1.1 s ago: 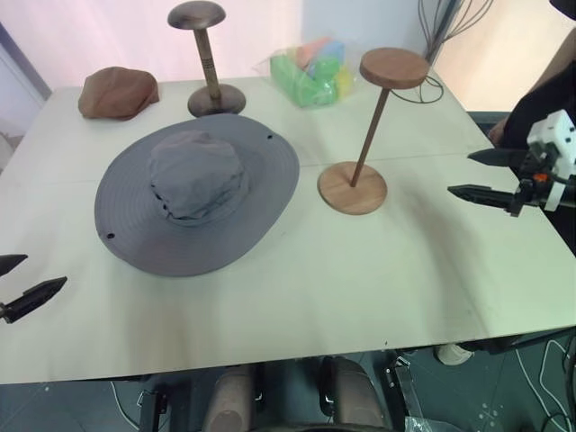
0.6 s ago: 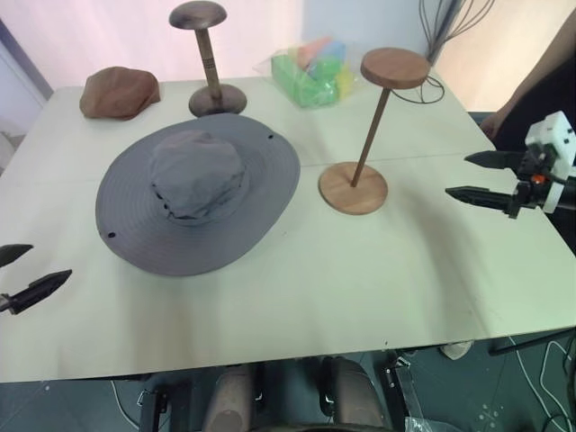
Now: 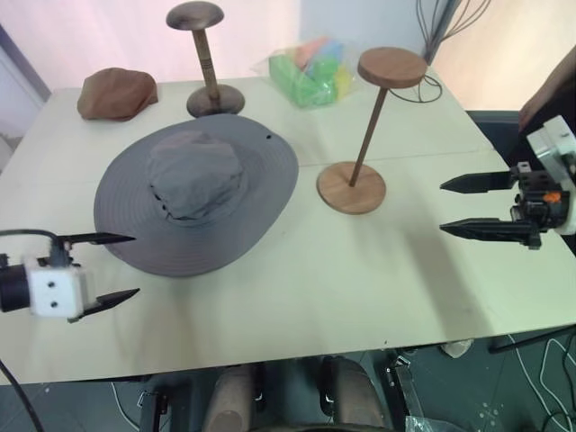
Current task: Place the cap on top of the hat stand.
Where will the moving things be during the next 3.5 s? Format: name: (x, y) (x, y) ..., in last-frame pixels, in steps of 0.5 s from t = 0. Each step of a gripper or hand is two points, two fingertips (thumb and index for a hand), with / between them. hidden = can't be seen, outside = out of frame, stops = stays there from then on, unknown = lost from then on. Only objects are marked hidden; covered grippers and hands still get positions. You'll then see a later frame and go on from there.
gray wide-brimmed hat: (198, 192) (198, 192) (204, 166) (224, 120) (308, 13) (353, 39) (380, 85) (408, 131)
left gripper: (136, 239)/(140, 289) (186, 235)/(184, 274) (178, 190)/(178, 211) (168, 157)/(171, 162) outside outside outside (320, 127)/(311, 159)
right gripper: (439, 187)/(439, 227) (435, 177)/(432, 222) (442, 166)/(436, 213) (464, 145)/(454, 194) (539, 99)/(517, 149) outside outside outside
human hand: (523, 129)/(518, 128) (527, 137)/(519, 138) (528, 145)/(517, 146) (531, 146)/(517, 147) outside outside outside outside

